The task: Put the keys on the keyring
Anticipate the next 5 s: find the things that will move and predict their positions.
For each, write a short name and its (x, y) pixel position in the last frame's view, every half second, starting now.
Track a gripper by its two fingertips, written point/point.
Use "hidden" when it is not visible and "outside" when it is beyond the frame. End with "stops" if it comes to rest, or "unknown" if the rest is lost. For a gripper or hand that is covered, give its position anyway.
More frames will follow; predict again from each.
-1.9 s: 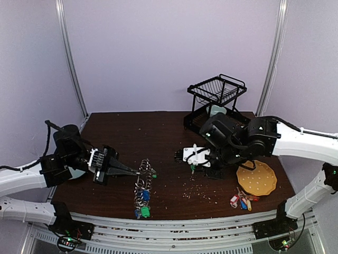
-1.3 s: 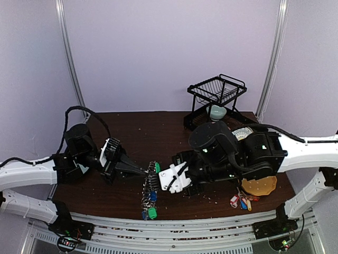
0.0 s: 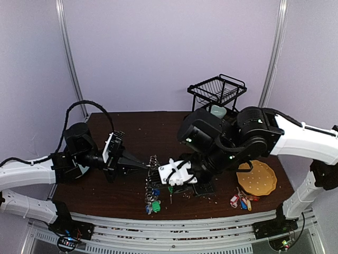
large metal keyring with small rings and tagged keys: (153, 183) (152, 178) (150, 175) (149, 175) (147, 175) (147, 176) (149, 178) (148, 183) stops
key with green tag: (171, 192) (187, 192) (197, 192) (197, 193) (196, 193) (193, 187) (176, 185) (162, 185) (157, 176) (155, 173) (155, 173)
left gripper: (149, 167)/(148, 169) (146, 161)/(146, 163) (145, 158)/(145, 160) (145, 158)/(145, 160) (145, 158)/(145, 160) (145, 158)/(145, 160) (144, 160)/(144, 162) (145, 166)/(145, 168) stops
right gripper: (168, 183)/(171, 185) (176, 183)/(182, 189) (185, 180)/(193, 187) (193, 190)/(200, 198) (193, 194)/(198, 200) (191, 187)/(194, 190) (178, 179)/(180, 182) (163, 178)/(164, 181) (154, 173)/(155, 176) (153, 171)/(153, 173) (153, 170)/(153, 173)

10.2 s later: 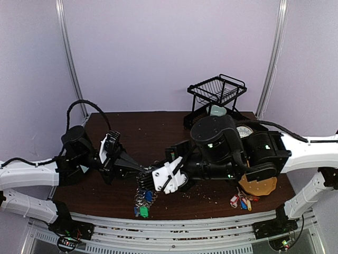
large metal keyring with small rings and tagged keys: (146, 188) (147, 187) (147, 188) (146, 187) (142, 184) (139, 182) (139, 179) (138, 177) stops
key with green tag: (151, 172) (150, 173) (149, 171) (146, 168) (144, 165) (142, 162) (140, 158) (138, 156) (136, 155) (135, 153) (134, 152)
left gripper: (146, 170)/(145, 172) (145, 169)/(145, 171) (143, 167)/(142, 170) (140, 165)/(139, 167) (136, 162)/(136, 164) (135, 160)/(135, 163) (134, 159)/(134, 161) (133, 157)/(133, 159) stops
right gripper: (149, 170)/(149, 174) (148, 170)/(149, 174) (147, 169)/(147, 172) (144, 166)/(145, 169) (142, 162)/(143, 166) (141, 155)/(143, 159) (140, 151)/(142, 157) (140, 154)/(140, 159) (138, 155)/(138, 158) (133, 156)/(134, 158) (131, 156)/(132, 158)

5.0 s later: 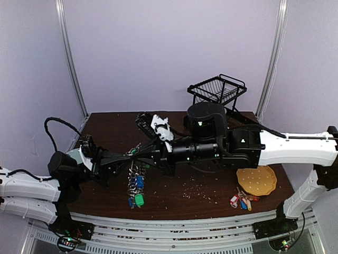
large metal keyring with small rings and tagged keys: (137, 176) (137, 176) (143, 178) (148, 185) (151, 193) (159, 203) (162, 204) (156, 195) (155, 176) (155, 168) (152, 169)
key with green tag: (134, 152) (136, 151) (142, 154) (145, 167) (148, 178) (153, 192) (155, 197) (154, 187) (150, 165) (147, 150) (146, 145)
left gripper: (132, 157)/(132, 159) (132, 157)/(132, 159) (127, 152)/(127, 161) (133, 148)/(133, 160) (139, 151)/(139, 163) (148, 157)/(147, 170) (152, 156)/(151, 168) (148, 146)/(148, 156) (145, 146)/(146, 158) (146, 147)/(147, 157) (146, 146)/(147, 150)
right gripper: (131, 156)/(132, 158) (131, 156)/(132, 159) (140, 155)/(140, 158) (146, 164)/(146, 166) (149, 178)/(150, 180) (154, 194)/(156, 197) (157, 196)/(159, 198) (156, 180)/(157, 183) (153, 158)/(154, 161) (152, 147)/(152, 150) (151, 144)/(151, 147)

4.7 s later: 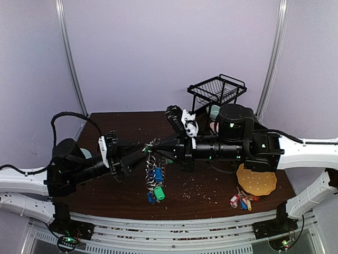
large metal keyring with small rings and tagged keys: (155, 169) (151, 168) (155, 157) (155, 149) (154, 157) (152, 164) (153, 171) (152, 171) (152, 164) (154, 172) (155, 172)
key with green tag: (146, 149) (146, 144) (149, 146) (140, 140) (149, 143) (149, 148) (148, 154) stops
left gripper: (146, 146)/(147, 153) (146, 147)/(147, 149) (148, 148)/(149, 151) (139, 150)/(149, 170) (130, 134)/(134, 141) (145, 141)/(146, 144) (148, 148)/(148, 150) (150, 148)/(150, 150) (150, 148)/(150, 150) (150, 147)/(150, 152) (144, 144)/(148, 156)
right gripper: (151, 147)/(151, 150) (151, 142)/(151, 145) (154, 135)/(154, 138) (153, 126)/(153, 129) (151, 136)/(151, 138) (150, 141)/(150, 144) (151, 148)/(151, 151) (152, 149)/(153, 151) (151, 153)/(152, 156) (151, 152)/(151, 154) (151, 149)/(151, 152)

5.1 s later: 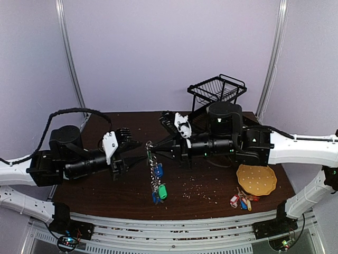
large metal keyring with small rings and tagged keys: (155, 171) (153, 159) (152, 157) (160, 147) (144, 158) (147, 167) (149, 176) (153, 166) (154, 165) (149, 171) (152, 174)
key with green tag: (149, 155) (146, 144) (149, 140) (150, 137) (143, 152) (146, 158) (146, 159) (148, 154) (148, 158) (146, 162) (147, 163)
left gripper: (143, 143)/(147, 157) (147, 143)/(149, 151) (148, 141)/(152, 149) (150, 139)/(158, 156) (129, 133)/(133, 141) (145, 147)/(145, 154) (146, 150)/(146, 152) (148, 147)/(148, 149) (148, 148)/(148, 151) stops
right gripper: (151, 148)/(151, 151) (149, 139)/(149, 142) (150, 133)/(150, 135) (149, 123)/(149, 125) (145, 140)/(145, 142) (145, 149)/(145, 151) (147, 151)/(147, 153) (148, 143)/(148, 146) (148, 149)/(149, 152) stops

